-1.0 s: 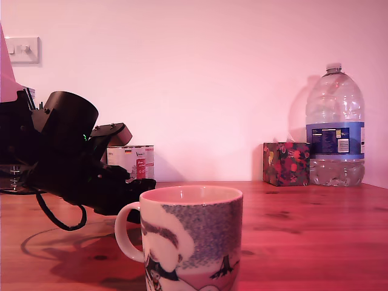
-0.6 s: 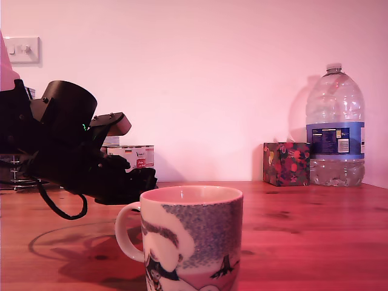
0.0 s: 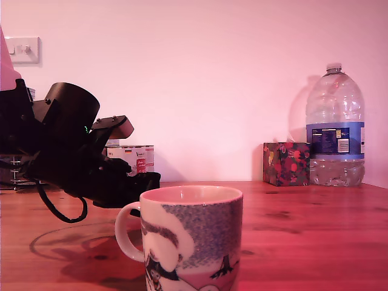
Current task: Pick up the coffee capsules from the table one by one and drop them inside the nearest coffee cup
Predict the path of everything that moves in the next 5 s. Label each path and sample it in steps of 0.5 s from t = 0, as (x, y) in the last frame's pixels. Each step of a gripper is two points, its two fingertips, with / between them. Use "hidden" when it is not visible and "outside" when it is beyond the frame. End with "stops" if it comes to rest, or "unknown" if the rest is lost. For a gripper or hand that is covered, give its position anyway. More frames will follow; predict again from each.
coffee capsule: hidden hidden hidden hidden hidden (174, 157) (157, 130) (144, 100) (153, 104) (167, 132) (181, 159)
gripper: (149, 207)/(172, 210) (158, 203)/(184, 207) (164, 214)/(189, 218) (164, 214)/(187, 218) (171, 213)/(180, 214) (177, 195)/(186, 195) (163, 146)/(171, 145) (148, 115)/(157, 112) (162, 124)/(171, 119) (175, 158)/(184, 156) (178, 190)/(187, 192)

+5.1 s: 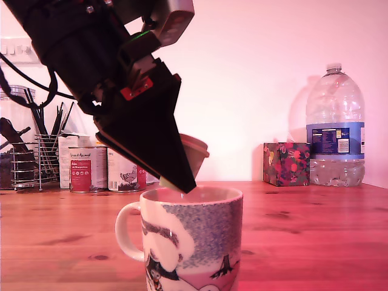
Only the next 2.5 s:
gripper: (179, 189)/(188, 190) (174, 191)/(184, 192) (178, 179)/(203, 183) (206, 131)/(216, 130) (173, 118)/(173, 118) (118, 139)/(118, 139)

